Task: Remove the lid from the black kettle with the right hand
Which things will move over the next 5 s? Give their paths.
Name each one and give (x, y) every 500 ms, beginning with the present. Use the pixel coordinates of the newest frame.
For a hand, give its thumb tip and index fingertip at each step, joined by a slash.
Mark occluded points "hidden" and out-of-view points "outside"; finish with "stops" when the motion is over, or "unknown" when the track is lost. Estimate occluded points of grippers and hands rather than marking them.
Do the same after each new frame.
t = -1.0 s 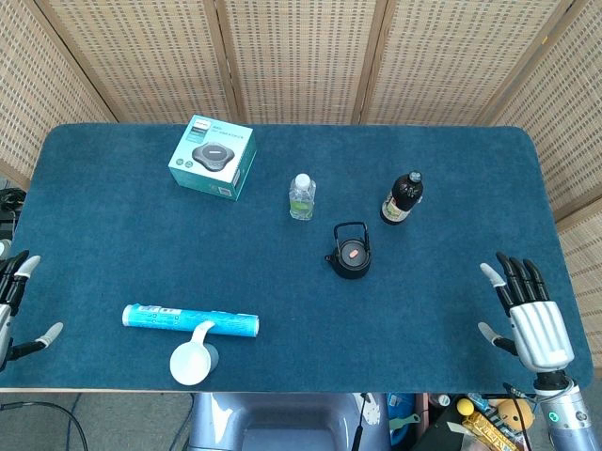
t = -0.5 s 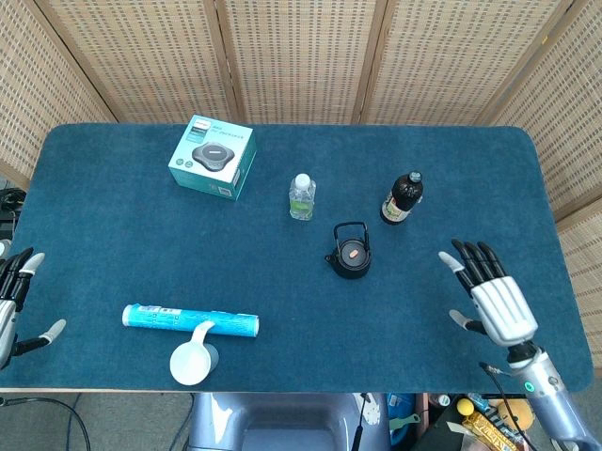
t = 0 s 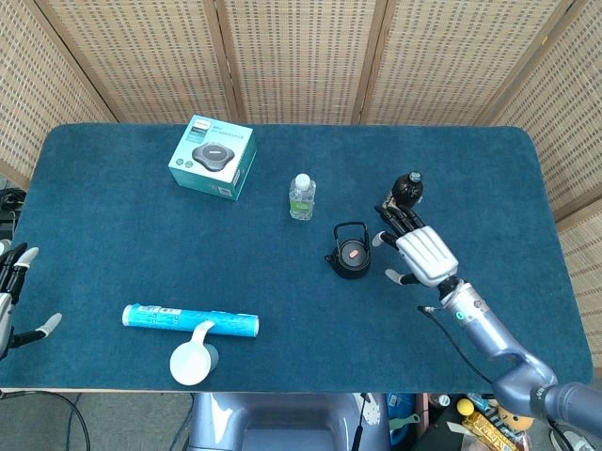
black kettle lid: (353, 254) (353, 254) (353, 254) (353, 254) (353, 254) (352, 255) (353, 255) (384, 277) (393, 292) (396, 297) (396, 297)
right robot hand: (387, 272)/(374, 244) (362, 259)/(353, 241) (357, 257)/(349, 245) (354, 258)/(348, 248) (356, 258)/(351, 250) (355, 257)/(352, 252) (356, 258)/(352, 252) (387, 280)/(383, 273) (399, 296)/(390, 283) (415, 308)/(397, 275) (443, 316)/(432, 267)

